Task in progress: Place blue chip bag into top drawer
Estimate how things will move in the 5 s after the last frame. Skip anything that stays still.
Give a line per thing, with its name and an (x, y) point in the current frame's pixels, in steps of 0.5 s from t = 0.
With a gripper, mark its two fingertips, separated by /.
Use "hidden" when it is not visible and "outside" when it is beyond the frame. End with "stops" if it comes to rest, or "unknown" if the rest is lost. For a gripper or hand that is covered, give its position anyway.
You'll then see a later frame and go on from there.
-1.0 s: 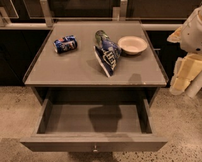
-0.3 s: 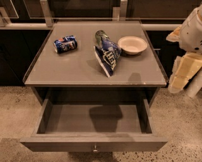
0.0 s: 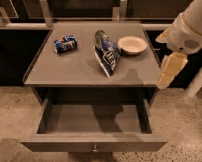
blue chip bag: (108, 56) (108, 56) (108, 56) (108, 56) (108, 56) (107, 54) (107, 55) (107, 56) (106, 55) (111, 56) (122, 59)
robot gripper: (161, 87)/(157, 40) (146, 81)/(144, 40) (135, 78)/(134, 41) (126, 76)/(126, 42) (117, 75)/(117, 44) (112, 72)/(112, 44) (109, 69)/(110, 46) (108, 65)/(109, 50) (107, 63)/(108, 56) (111, 66)/(112, 58) (122, 71)/(123, 62)

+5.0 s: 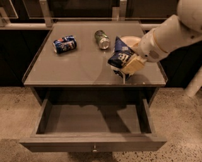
blue chip bag: (122, 59) (130, 70) (129, 78) (126, 105) (122, 125) (117, 123) (112, 116) (110, 115) (110, 115) (110, 116) (109, 117)
robot gripper: (122, 71)/(123, 62) (129, 85)/(131, 75) (128, 93)/(129, 83) (123, 118)/(125, 109) (120, 136)/(122, 127) (115, 134)/(116, 126) (110, 125)/(111, 118) (109, 123)/(110, 116) (109, 123)/(110, 116) (109, 126)/(111, 114) (108, 133)/(111, 107)

